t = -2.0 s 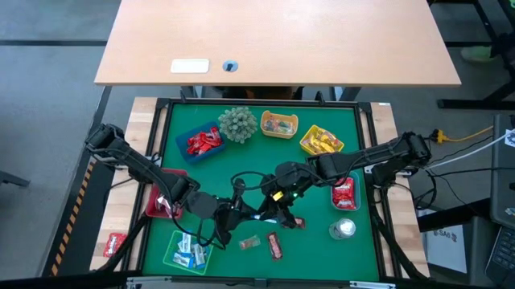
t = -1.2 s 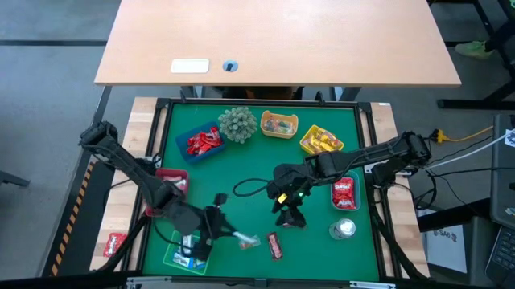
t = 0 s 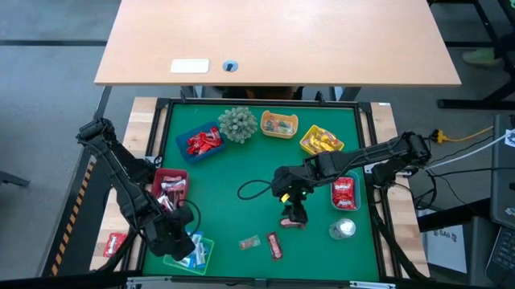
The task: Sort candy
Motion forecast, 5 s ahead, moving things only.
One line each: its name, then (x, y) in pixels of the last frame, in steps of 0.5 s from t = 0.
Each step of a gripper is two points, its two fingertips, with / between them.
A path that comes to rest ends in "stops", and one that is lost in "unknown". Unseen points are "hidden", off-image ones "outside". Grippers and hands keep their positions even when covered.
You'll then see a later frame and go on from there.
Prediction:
clear-wrapped candy: (249, 242) (249, 242) (249, 242) (250, 242) (250, 242) (250, 242) (256, 239) (270, 228) (287, 190) (291, 142) (285, 127)
robot's left gripper: (185, 243)/(188, 247) (217, 223)/(219, 229) (248, 237)/(248, 245) (248, 240)/(248, 248) (246, 242)/(246, 249) (247, 241)/(247, 245) (251, 245)/(251, 246) (264, 235)/(264, 237) (286, 196)/(287, 198) (289, 144)/(290, 145) (282, 124)/(283, 125)
robot's right gripper: (282, 215)/(281, 202) (288, 217)/(287, 204) (294, 227)/(291, 213) (293, 227)/(290, 213) (293, 227)/(290, 212) (293, 227)/(290, 212) (293, 227)/(290, 212) (293, 227)/(290, 212) (300, 223)/(297, 208) (303, 218)/(301, 203) (303, 218)/(300, 203)

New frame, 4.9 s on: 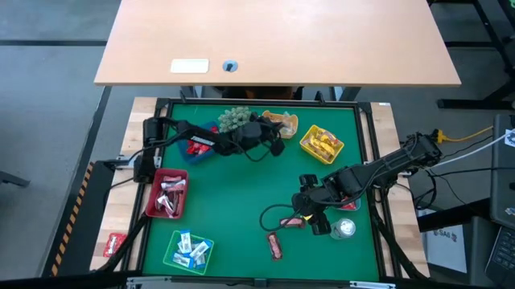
dark red candy bar: (292, 222) (292, 222) (292, 222) (292, 222) (292, 222) (292, 222) (291, 220) (282, 215) (271, 210) (263, 206) (262, 206)
robot's left gripper: (283, 125)/(284, 126) (281, 123)/(283, 126) (283, 125)/(287, 131) (270, 158)/(272, 165) (263, 198)/(262, 206) (259, 209)/(258, 218) (258, 208)/(257, 217) (257, 210)/(256, 218) (253, 210)/(253, 219) (260, 205)/(258, 217) (260, 200)/(258, 212)
robot's right gripper: (303, 218)/(300, 203) (303, 218)/(300, 203) (303, 218)/(300, 204) (298, 223)/(295, 209) (298, 225)/(296, 211) (296, 225)/(294, 212) (296, 225)/(294, 213) (296, 222)/(295, 217) (280, 213)/(280, 209) (268, 211)/(267, 207) (268, 212)/(267, 208)

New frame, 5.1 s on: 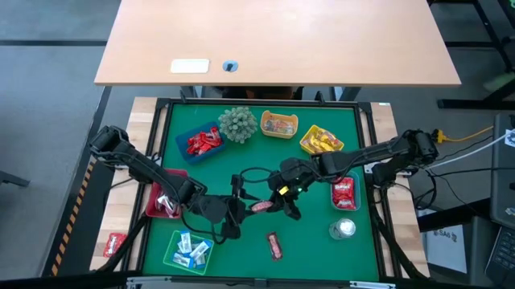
dark red candy bar: (262, 206) (262, 206) (236, 203) (210, 201) (189, 198) (182, 192) (175, 186) stops
robot's left gripper: (260, 201)/(259, 211) (259, 205)/(259, 209) (259, 205)/(259, 209) (237, 205)/(236, 209) (180, 199)/(181, 202) (160, 192)/(163, 194) (161, 190)/(164, 193) (163, 185)/(168, 192) (166, 183)/(173, 190) stops
robot's right gripper: (268, 212)/(267, 208) (267, 210)/(266, 206) (268, 213)/(266, 204) (280, 215)/(278, 204) (280, 213)/(278, 202) (280, 214)/(277, 202) (280, 214)/(277, 202) (280, 214)/(277, 202) (298, 236)/(289, 225) (293, 239)/(283, 230) (283, 245)/(272, 239)

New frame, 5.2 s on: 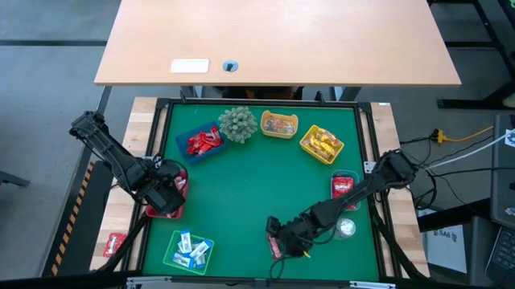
dark red candy bar: (274, 246) (274, 246) (277, 247) (278, 248) (277, 248) (275, 249) (264, 232) (255, 220) (249, 214) (243, 208) (241, 206)
robot's left gripper: (167, 183)/(174, 191) (170, 182)/(176, 189) (171, 183)/(177, 190) (171, 183)/(177, 190) (171, 183)/(177, 190) (171, 183)/(177, 190) (175, 182)/(182, 189) (203, 191)/(206, 201) (227, 202)/(227, 214) (239, 202)/(239, 213) (241, 202)/(241, 213)
robot's right gripper: (282, 242)/(271, 237) (280, 240)/(269, 235) (281, 240)/(273, 237) (278, 239)/(277, 238) (277, 239)/(276, 238) (274, 240)/(274, 239) (267, 232)/(266, 232) (258, 214)/(258, 213) (250, 209)/(250, 209) (247, 209)/(247, 209) (244, 209)/(244, 208)

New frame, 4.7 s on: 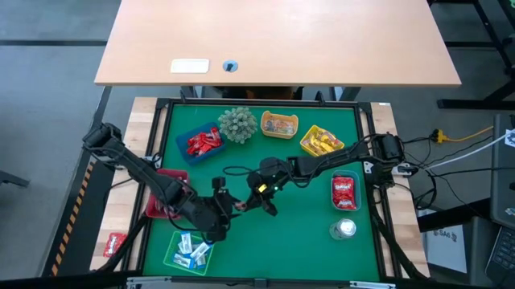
dark red candy bar: (241, 206) (241, 206) (241, 206) (225, 207) (209, 208) (192, 202) (175, 190) stops
robot's left gripper: (241, 203)/(240, 215) (241, 202)/(241, 213) (241, 205)/(240, 210) (241, 206)/(241, 209) (237, 212)/(237, 215) (183, 200)/(184, 202) (165, 191)/(166, 193) (167, 186)/(172, 192) (215, 175)/(217, 180) (204, 145)/(204, 145) (199, 148)/(199, 148)
robot's right gripper: (245, 209)/(245, 208) (244, 209)/(244, 208) (244, 209)/(244, 208) (245, 209)/(244, 209) (248, 212)/(245, 206) (261, 196)/(258, 191) (295, 182)/(293, 178) (332, 160)/(332, 160) (333, 157)/(333, 156) (334, 162)/(334, 162) (336, 166)/(336, 166)

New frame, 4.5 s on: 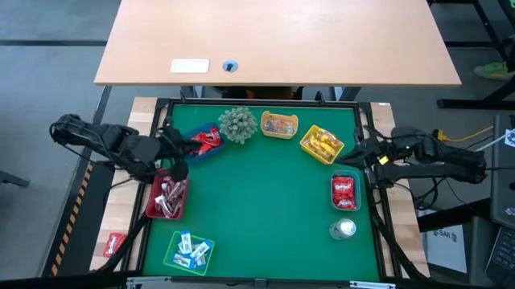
robot's right gripper: (334, 162)/(334, 162) (336, 166)/(336, 166) (329, 175)/(329, 175) (328, 179)/(328, 179) (323, 175)/(323, 174) (319, 172)/(319, 171) (318, 165)/(318, 165) (318, 165)/(318, 165) (323, 161)/(323, 161) stops

